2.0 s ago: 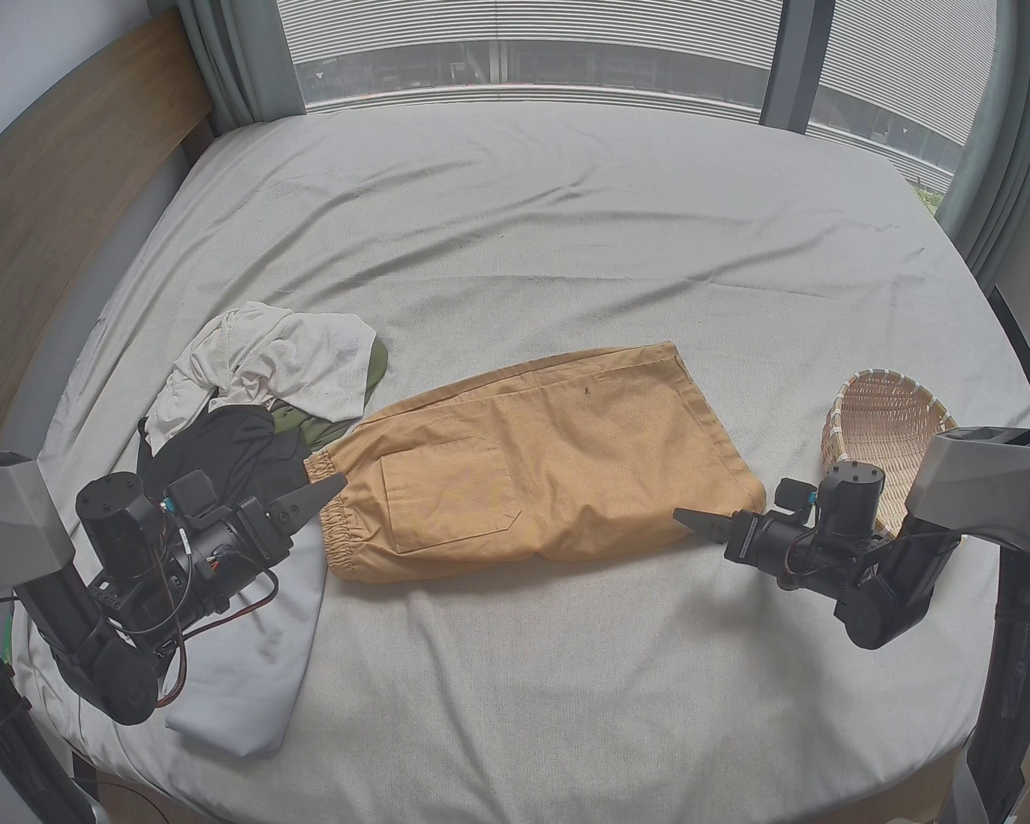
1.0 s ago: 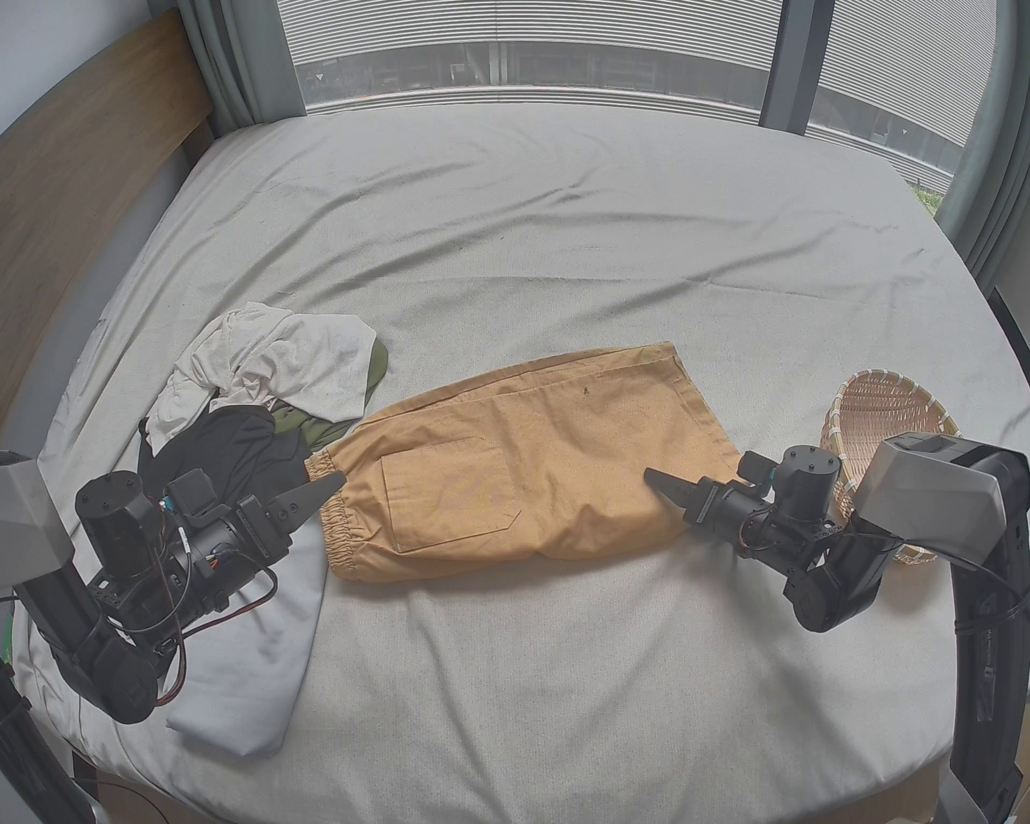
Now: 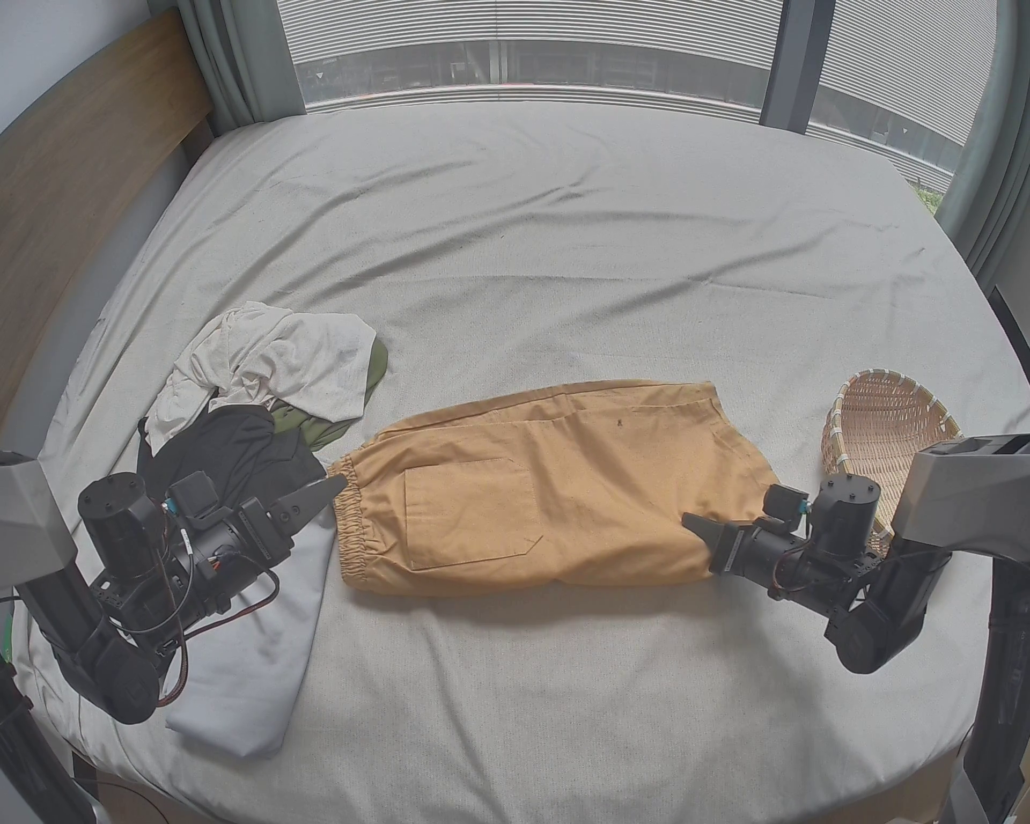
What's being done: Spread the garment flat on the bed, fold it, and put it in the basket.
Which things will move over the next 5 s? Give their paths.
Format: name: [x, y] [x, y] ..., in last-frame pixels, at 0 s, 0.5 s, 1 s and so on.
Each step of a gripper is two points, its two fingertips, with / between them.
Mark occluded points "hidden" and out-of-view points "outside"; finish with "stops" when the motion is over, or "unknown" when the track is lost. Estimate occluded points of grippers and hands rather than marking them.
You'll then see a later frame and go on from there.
tan shorts: [565, 491] [604, 525] [612, 530] [612, 532] [612, 533] [612, 533] [612, 533] [612, 533] [613, 534] [594, 538] [572, 547]
robot's left gripper: [303, 508]/[343, 482] [314, 529]/[356, 505] [332, 552]/[376, 529] [335, 552]/[379, 530] [337, 556]/[381, 534] [347, 571]/[391, 549] [373, 594]/[421, 575] [403, 593]/[451, 573] [426, 592]/[469, 571] [405, 564]/[412, 560] [382, 578]/[389, 573]
robot's right gripper: [693, 516]/[696, 516] [737, 564]/[741, 563] [718, 581]/[767, 572] [757, 595]/[809, 587] [816, 549]/[865, 548] [793, 443]/[841, 442] [763, 424]/[810, 420] [758, 423]/[806, 418] [751, 430]/[799, 423] [748, 440]/[796, 432] [744, 452]/[792, 442]

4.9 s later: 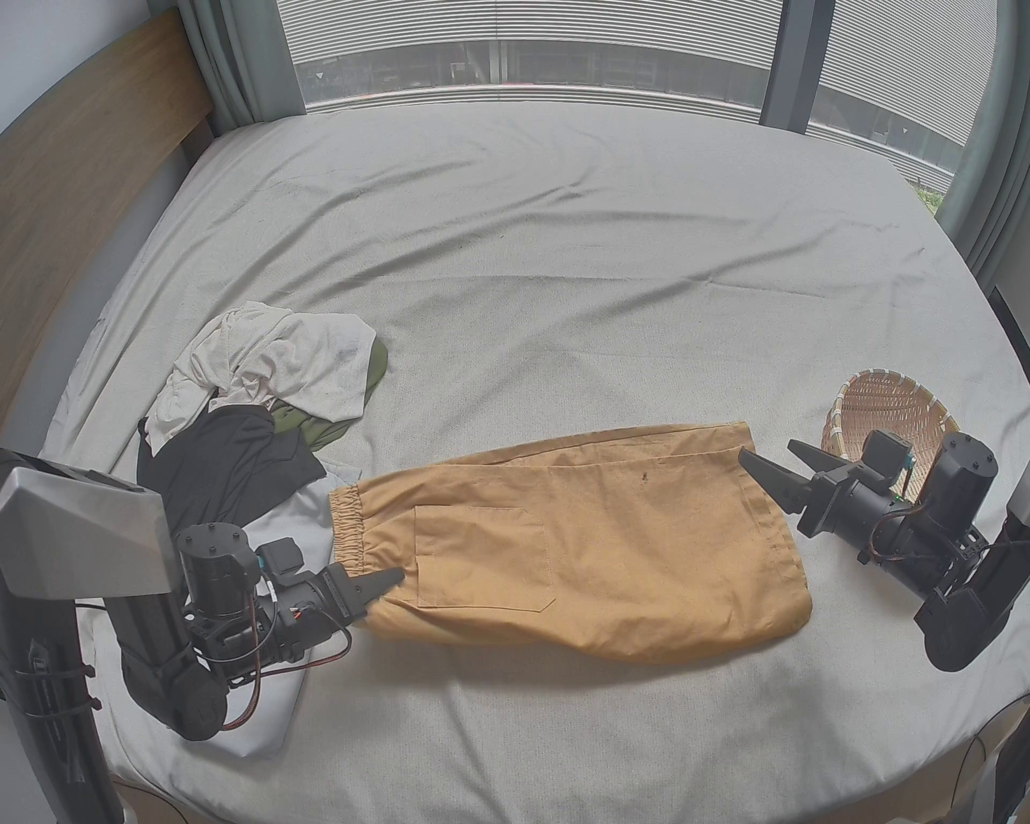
tan shorts: [578, 544] [550, 557] [517, 565] [526, 565] [553, 561] [582, 559] [609, 560] [629, 559] [637, 563] stops
robot's left gripper: [389, 577]/[396, 572] [352, 591]/[360, 588] [317, 589]/[324, 585] [341, 561]/[348, 558] [428, 542]/[436, 541] [514, 541]/[523, 541] [578, 531]/[588, 531] [635, 534]/[646, 534] [671, 539]/[683, 539] [683, 552]/[694, 554] [684, 552]/[695, 553]
robot's right gripper: [745, 450]/[793, 440] [739, 458]/[788, 448] [734, 461]/[783, 450] [733, 461]/[782, 450] [732, 460]/[781, 449] [734, 456]/[783, 445] [738, 446]/[786, 436] [742, 437]/[789, 427] [745, 430]/[792, 422] stops

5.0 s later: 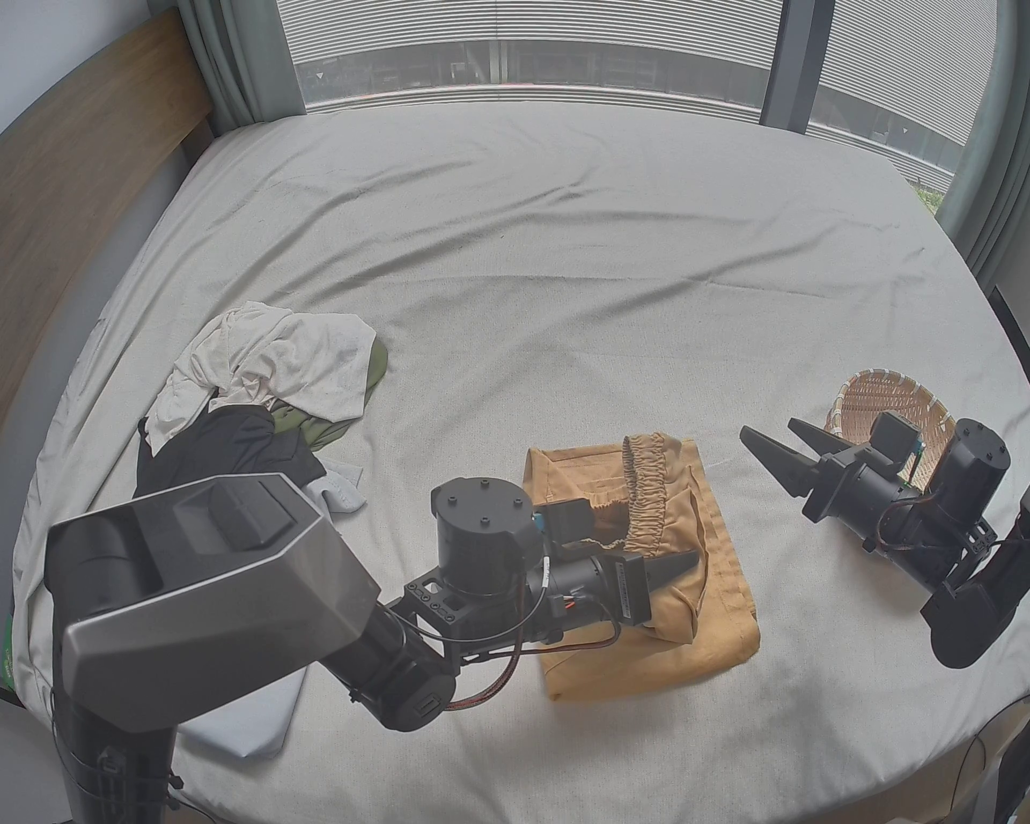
robot's left gripper: [684, 552]/[695, 553] [663, 544]/[733, 552] [606, 530]/[681, 539] [435, 489]/[493, 471] [378, 452]/[424, 427] [386, 468]/[432, 448] [399, 490]/[446, 472] [401, 495]/[449, 478] [403, 493]/[451, 476] [409, 493]/[459, 477] [410, 495]/[460, 479]
robot's right gripper: [747, 427]/[794, 419] [747, 427]/[794, 419] [737, 444]/[785, 435] [691, 472]/[741, 463] [676, 494]/[722, 485] [711, 486]/[714, 485] [767, 477]/[770, 476] [777, 490]/[783, 490] [768, 517]/[820, 515] [771, 590]/[817, 601] [748, 603]/[792, 619]

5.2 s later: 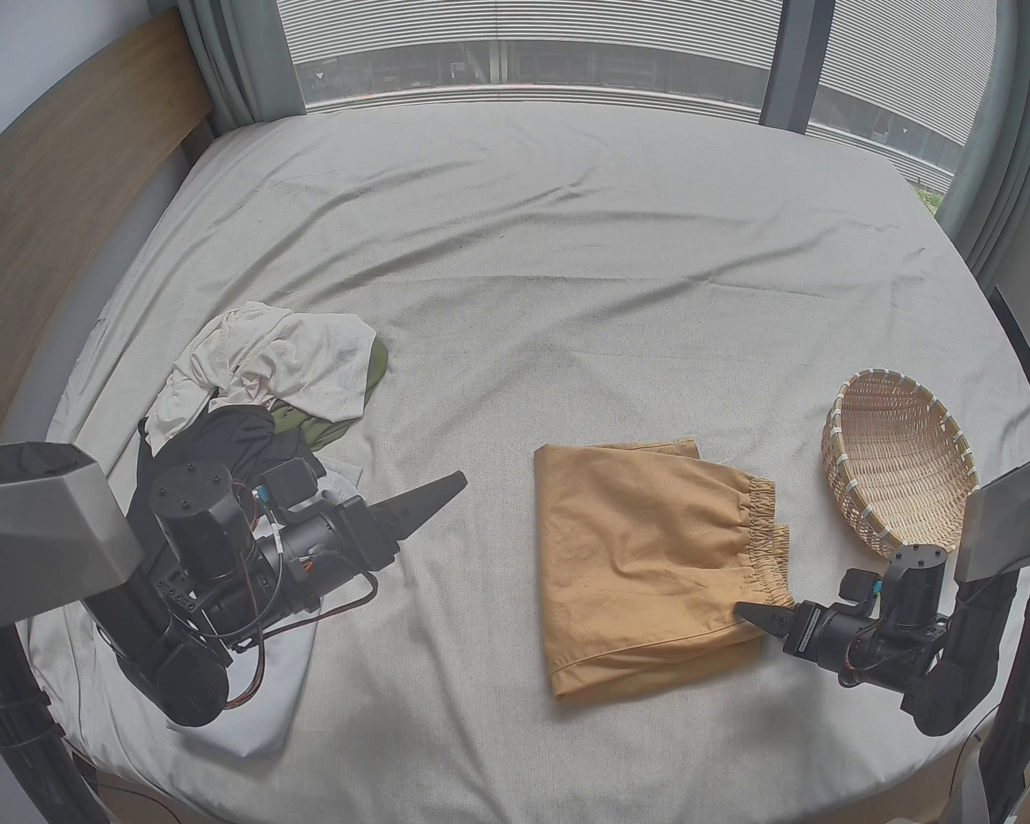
tan shorts: [657, 568] [657, 568] [656, 568] [653, 567] [649, 563] [642, 542] [649, 518] [668, 489] [715, 446] [800, 394] [848, 386]
robot's left gripper: [410, 494]/[460, 479] [409, 494]/[459, 478] [408, 496]/[458, 480] [408, 497]/[458, 481] [407, 495]/[456, 480] [406, 497]/[455, 482] [402, 497]/[455, 481] [380, 486]/[447, 504] [365, 482]/[432, 501] stops
robot's right gripper: [737, 603]/[781, 620] [696, 605]/[742, 621] [683, 611]/[730, 625] [704, 615]/[710, 617] [681, 590]/[686, 591] [664, 552]/[669, 551] [674, 516]/[677, 514] [691, 482]/[694, 480] [744, 428]/[748, 425] [827, 384]/[833, 379] [880, 365]/[886, 362]

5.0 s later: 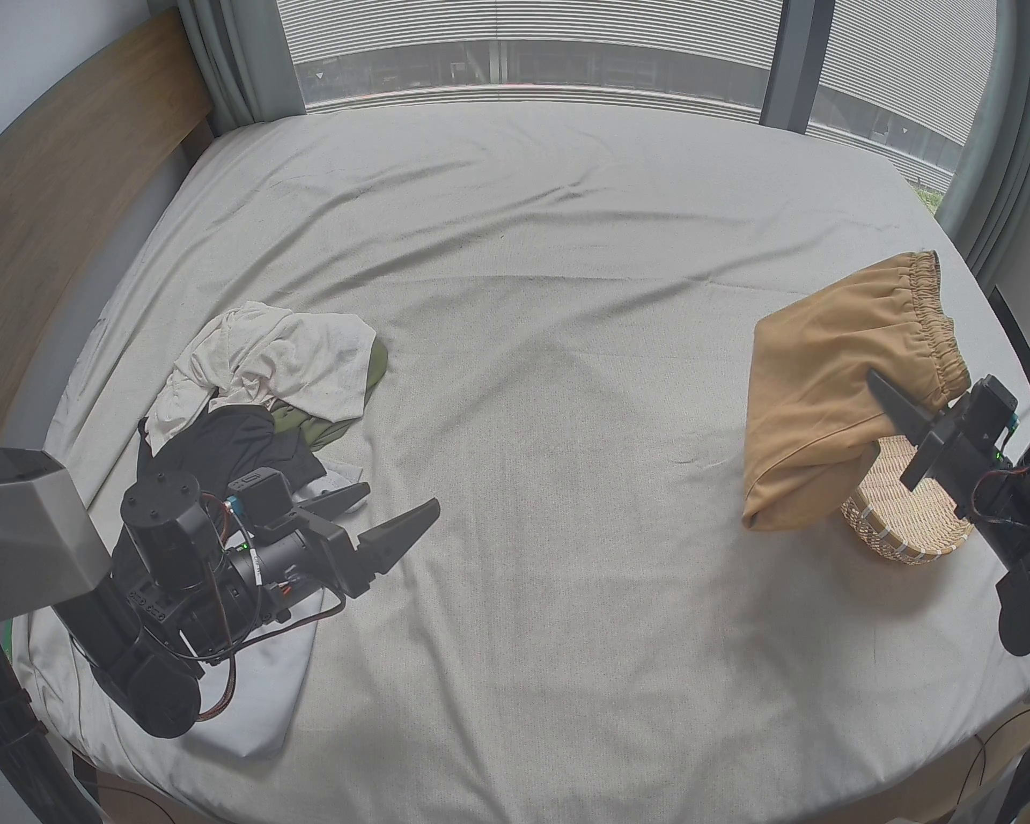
tan shorts: [848, 386] [893, 383] [894, 400] [885, 418] [889, 452] [881, 449] stops
robot's left gripper: [367, 486]/[434, 506] [368, 488]/[435, 507] [368, 488]/[435, 508] [369, 488]/[436, 508] [371, 489]/[438, 509] [369, 489]/[435, 512] [309, 496]/[371, 532] [208, 566]/[263, 613] [160, 667]/[208, 734] [118, 714]/[169, 780] [84, 701]/[139, 751]
robot's right gripper: [880, 365]/[886, 362] [924, 361]/[930, 359] [945, 380]/[951, 378] [930, 389]/[979, 372] [910, 385]/[960, 360] [802, 459]/[855, 397] [779, 504]/[834, 433] [857, 522]/[909, 461] [938, 580]/[984, 528] [954, 689]/[1005, 640] [979, 676]/[1026, 651]

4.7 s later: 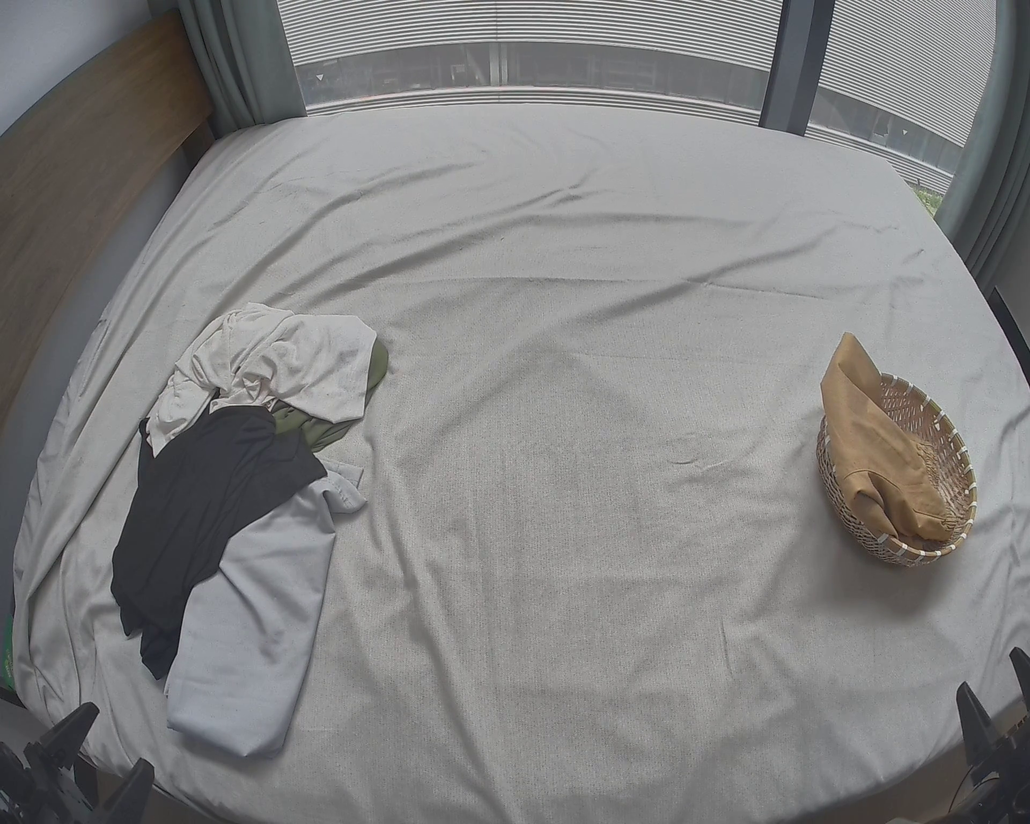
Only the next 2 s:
robot's left gripper: [92, 705]/[144, 761] [64, 690]/[119, 726] [24, 678]/[92, 706] [47, 689]/[120, 732] [46, 689]/[119, 732]
robot's right gripper: [968, 680]/[1016, 649] [984, 673]/outside stops

